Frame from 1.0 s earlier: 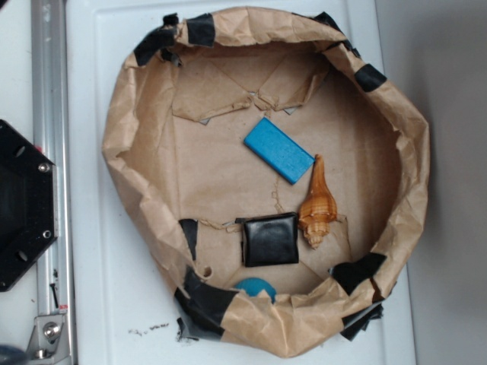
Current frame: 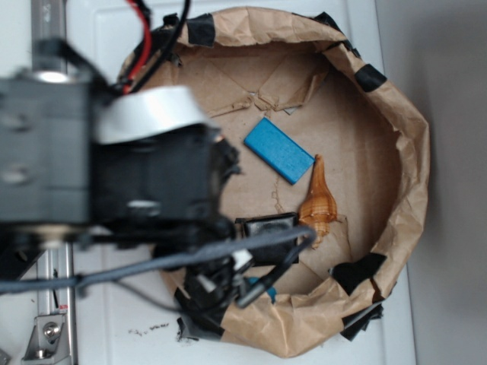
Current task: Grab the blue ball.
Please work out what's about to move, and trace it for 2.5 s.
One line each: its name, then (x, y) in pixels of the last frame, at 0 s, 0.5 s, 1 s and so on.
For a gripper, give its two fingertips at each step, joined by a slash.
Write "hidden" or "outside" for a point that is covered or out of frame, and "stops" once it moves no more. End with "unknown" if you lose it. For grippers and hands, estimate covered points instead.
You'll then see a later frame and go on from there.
blue ball: (254, 297) (254, 297) (254, 297) (256, 298) (245, 292) (246, 189)
black leather wallet: (270, 240) (270, 240) (270, 240) hidden hidden (268, 211)
black robot gripper: (129, 213)/(207, 277) (183, 205)/(254, 262) (212, 251)/(274, 287) (229, 272)/(283, 306) (228, 283)/(262, 300) (226, 178)/(266, 205)

